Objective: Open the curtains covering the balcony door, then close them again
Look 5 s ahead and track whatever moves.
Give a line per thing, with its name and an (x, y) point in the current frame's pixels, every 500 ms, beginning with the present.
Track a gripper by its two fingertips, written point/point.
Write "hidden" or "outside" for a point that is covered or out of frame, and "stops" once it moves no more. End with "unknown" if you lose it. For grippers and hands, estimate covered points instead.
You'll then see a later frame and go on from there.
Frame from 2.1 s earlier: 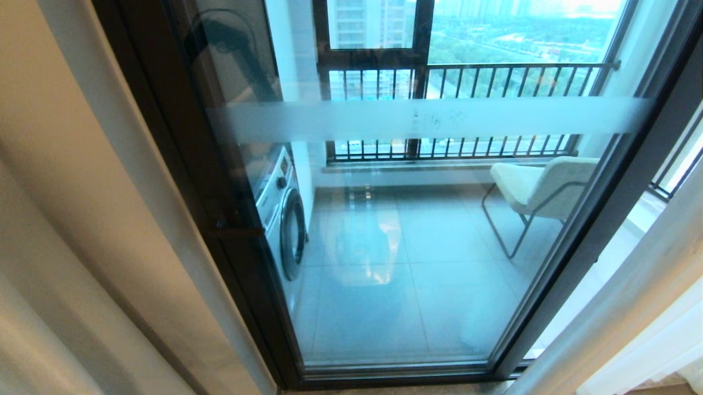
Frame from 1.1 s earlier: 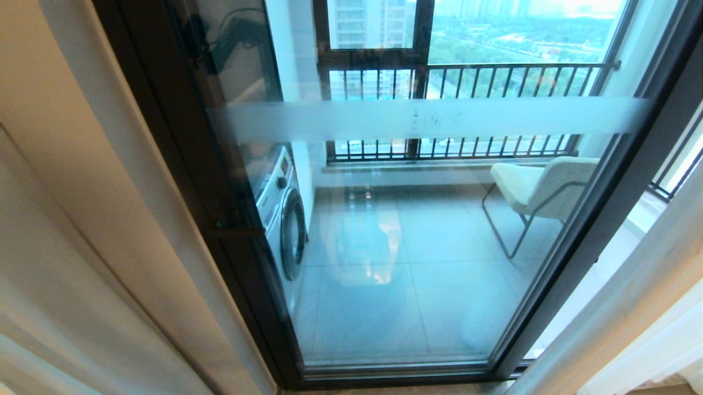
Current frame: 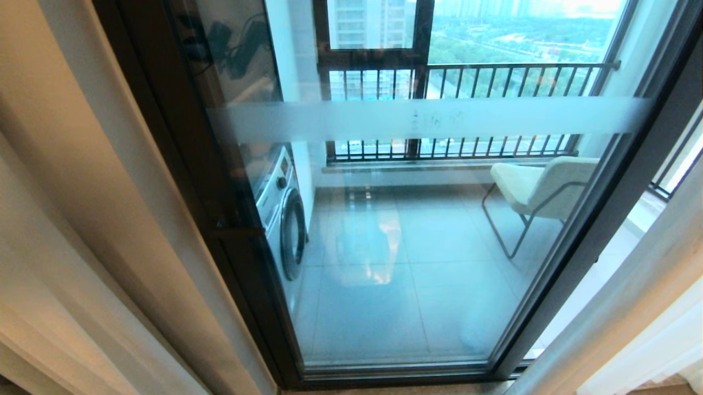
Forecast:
left gripper: outside outside outside outside outside outside (76, 298)/(80, 304) (73, 345)/(78, 351) (69, 380)/(75, 385) outside outside

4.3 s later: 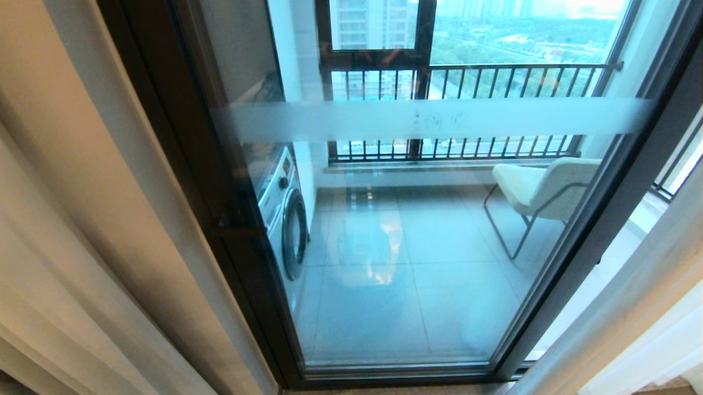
white sheer curtain: (68, 304) (68, 304) (68, 304) (68, 304) (68, 304) (68, 304) (65, 309) (59, 321) (55, 330) stops
white sheer curtain: (641, 314) (641, 314) (641, 314) (641, 314) (641, 314) (641, 314) (638, 305) (628, 278) (621, 255) stops

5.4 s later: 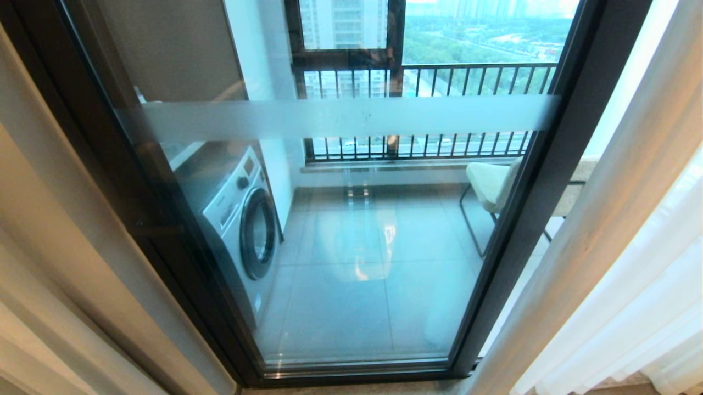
right gripper: outside outside outside outside outside outside (669, 134)/(673, 126) (650, 122)/(654, 115) (626, 118)/(630, 110) (619, 118)/(623, 111) (619, 112)/(623, 105)

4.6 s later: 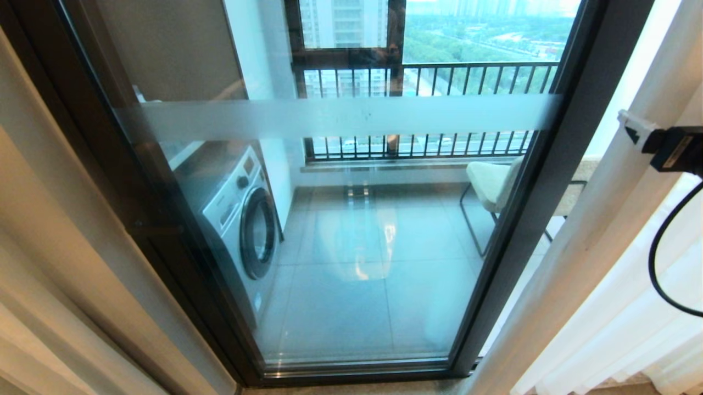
white sheer curtain: (55, 330) (55, 330) (55, 330) (55, 330) (55, 330) (55, 330) (55, 330) (55, 330) (55, 330) (53, 336) (49, 348)
white sheer curtain: (621, 255) (621, 255) (620, 254) (618, 252) (611, 244) stops
right gripper: (618, 119)/(622, 111) (620, 110)/(623, 104) (625, 103)/(628, 95) (648, 97)/(653, 90) (670, 78)/(674, 71) (689, 70)/(693, 63) (697, 76)/(701, 69) (696, 76)/(700, 70) (694, 77)/(698, 70) stops

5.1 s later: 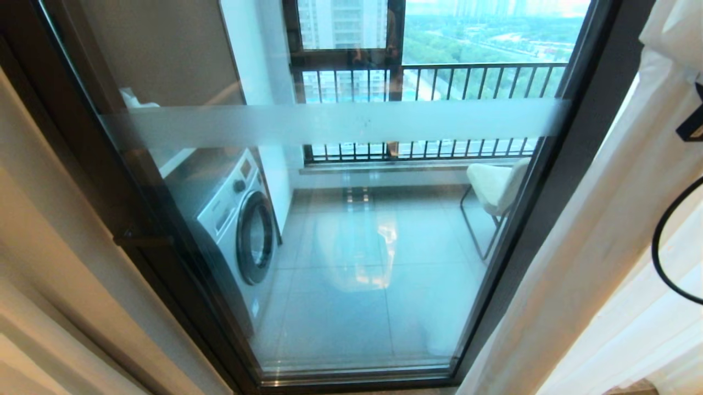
white sheer curtain: (48, 350) (47, 353) (40, 361) (33, 368) (26, 375) (12, 385) hidden hidden hidden hidden hidden
white sheer curtain: (615, 245) (612, 246) (608, 242) (601, 230) (593, 219) (581, 210) (578, 208) (586, 208) (584, 208) (579, 210) (575, 209)
right gripper: (691, 80)/(695, 74) (682, 80)/(687, 74) (684, 80)/(688, 73) (681, 78)/(686, 71) (672, 74)/(677, 67) (669, 74)/(673, 67) (676, 71)/(680, 64) (671, 77)/(675, 70) (663, 76)/(667, 69) (656, 76)/(660, 68) (654, 78)/(658, 70)

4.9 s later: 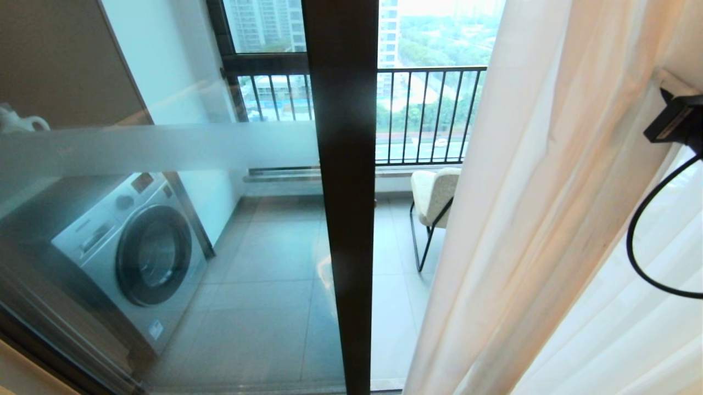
white sheer curtain: (577, 210) (567, 208) (570, 207) (575, 207) (578, 207) (577, 208) (579, 208) (580, 208) (583, 208) (585, 209) (592, 210)
right gripper: (654, 78)/(658, 70) (654, 78)/(658, 70) (654, 78)/(658, 70) (654, 78)/(658, 70) (652, 78)/(656, 70) (650, 77)/(654, 70) (653, 78)/(657, 71) (656, 78)/(661, 71) (666, 74)/(670, 67) (672, 69)/(677, 61) outside

